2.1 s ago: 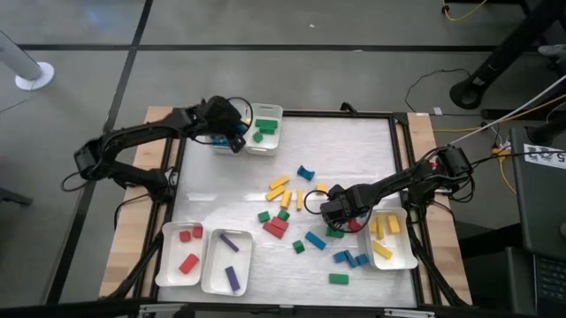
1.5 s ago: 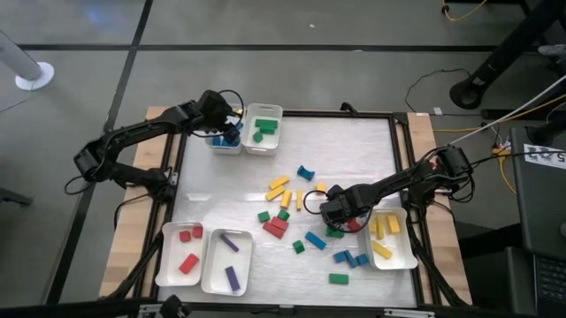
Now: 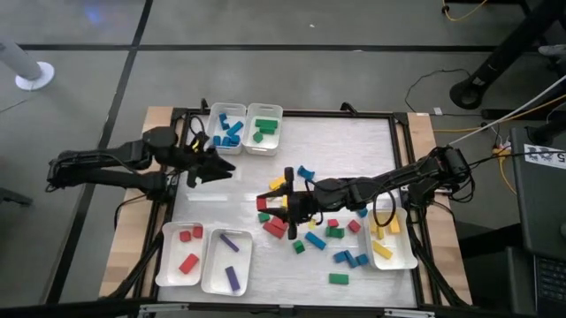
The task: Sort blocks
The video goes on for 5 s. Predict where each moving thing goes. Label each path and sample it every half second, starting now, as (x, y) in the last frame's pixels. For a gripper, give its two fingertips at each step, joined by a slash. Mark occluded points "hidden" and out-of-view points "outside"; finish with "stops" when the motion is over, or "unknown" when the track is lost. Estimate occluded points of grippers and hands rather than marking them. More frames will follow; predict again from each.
small red block: (262, 203) (265, 171) (263, 181) (262, 183) (261, 185) (261, 187) (261, 189) (252, 197) (218, 225) hidden (199, 248)
robot's left gripper: (235, 169)/(232, 175) (251, 173)/(247, 185) (259, 177)/(255, 190) (263, 179)/(259, 193) (266, 188)/(262, 201) (269, 188)/(265, 201) (268, 191)/(266, 198) (265, 193)/(263, 200) (201, 235)/(200, 240) (182, 234)/(185, 241) (186, 236)/(188, 243)
robot's right gripper: (258, 208)/(257, 198) (260, 175)/(264, 165) (257, 185)/(261, 175) (257, 189)/(260, 178) (256, 188)/(259, 178) (256, 191)/(258, 181) (256, 191)/(258, 181) (257, 201)/(260, 182) (284, 202)/(285, 185) (302, 204)/(303, 189) (296, 217)/(297, 202)

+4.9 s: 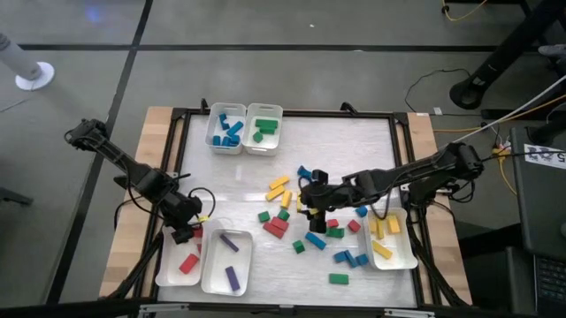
green cube: (283, 216) (283, 216) (283, 216) hidden hidden hidden hidden (264, 131) (268, 136) stops
robot's left gripper: (183, 234)/(187, 241) (195, 243)/(195, 250) (199, 240)/(199, 247) (201, 238)/(201, 246) (202, 237)/(202, 245) (208, 233)/(208, 241) (219, 227)/(218, 237) (223, 221)/(222, 231) (246, 197)/(248, 208) (267, 188)/(269, 198) (272, 190)/(276, 199)
robot's right gripper: (299, 212)/(300, 197) (291, 223)/(293, 210) (284, 221)/(288, 209) (283, 217)/(288, 205) (282, 216)/(287, 204) (282, 214)/(285, 208) (266, 183)/(269, 176) (262, 131)/(266, 123) (268, 124)/(273, 116) (292, 112)/(297, 104) (299, 115)/(303, 107)

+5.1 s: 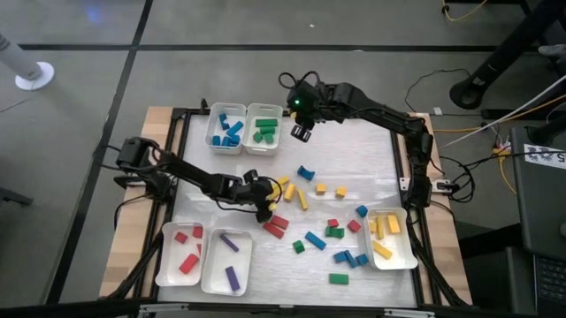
long yellow block: (275, 193) (275, 193) (273, 194) (274, 196) (281, 201) (290, 208) (291, 207) (293, 206) (294, 207) (309, 213) (347, 228)
robot's left gripper: (272, 191)/(275, 200) (270, 192)/(273, 201) (269, 197)/(270, 200) (265, 196)/(266, 200) (276, 201)/(277, 205) (284, 207)/(284, 212) (284, 204)/(284, 209) (287, 203)/(287, 208) (288, 202)/(287, 207) (288, 201)/(287, 212) (287, 201)/(287, 212)
robot's right gripper: (301, 117)/(306, 109) (302, 121)/(306, 113) (309, 157)/(311, 148) (332, 163)/(334, 152) (335, 183)/(339, 174) (314, 204)/(317, 196) (302, 205)/(308, 197) (295, 207)/(300, 201) (297, 205)/(298, 204) (302, 214)/(303, 212) (348, 229)/(349, 226)

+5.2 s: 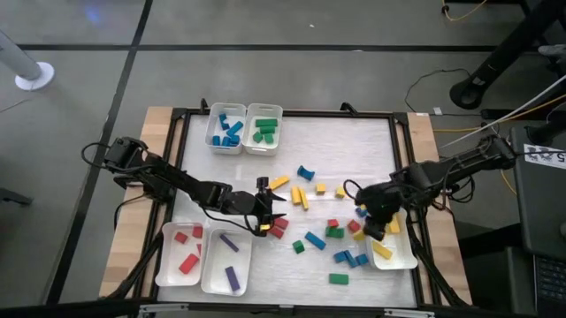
long yellow block: (363, 234) hidden hidden (380, 239) stops
robot's right gripper: (364, 234)/(366, 231) (394, 230)/(396, 226) (390, 231)/(396, 225) (364, 244)/(367, 239) (335, 228)/(337, 221) (332, 239)/(333, 231) (332, 239)/(333, 230) (332, 243)/(334, 229) (340, 241)/(343, 227) stops

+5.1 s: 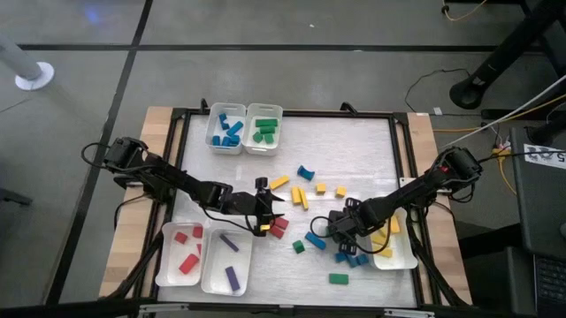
green arch block: hidden hidden hidden (324, 235) (311, 226) (299, 218) (294, 216) (291, 214) (291, 214) (291, 209) (290, 189)
robot's right gripper: (341, 236)/(343, 223) (340, 237)/(342, 226) (339, 237)/(340, 230) (332, 241)/(333, 233) (309, 223)/(311, 214) (304, 222)/(306, 214) (297, 221)/(300, 213) (295, 221)/(297, 212) (294, 221)/(297, 212) (293, 223)/(297, 208) (309, 211)/(312, 198)

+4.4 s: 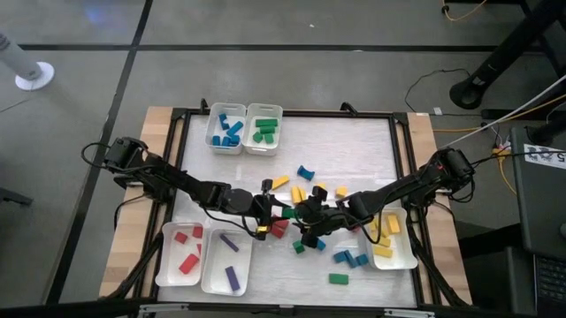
green arch block: (291, 213) (290, 193) (289, 173) (287, 153) (271, 129) (261, 128) (256, 130) stops
robot's left gripper: (291, 209)/(290, 216) (287, 210)/(287, 216) (289, 186)/(290, 192) (286, 150)/(288, 155) (270, 122)/(274, 127) (258, 120)/(264, 127) (263, 127)/(270, 133) (278, 156)/(283, 164) (284, 186)/(285, 196) (283, 200)/(284, 211) (283, 200)/(284, 211)
robot's right gripper: (293, 223)/(297, 209) (304, 216)/(307, 202) (323, 203)/(326, 190) (324, 203)/(327, 191) (322, 208)/(325, 195) (317, 213)/(319, 201) (317, 221)/(319, 208) (318, 226)/(321, 214) (329, 251)/(331, 238) (337, 266)/(339, 253) (341, 264)/(341, 251)

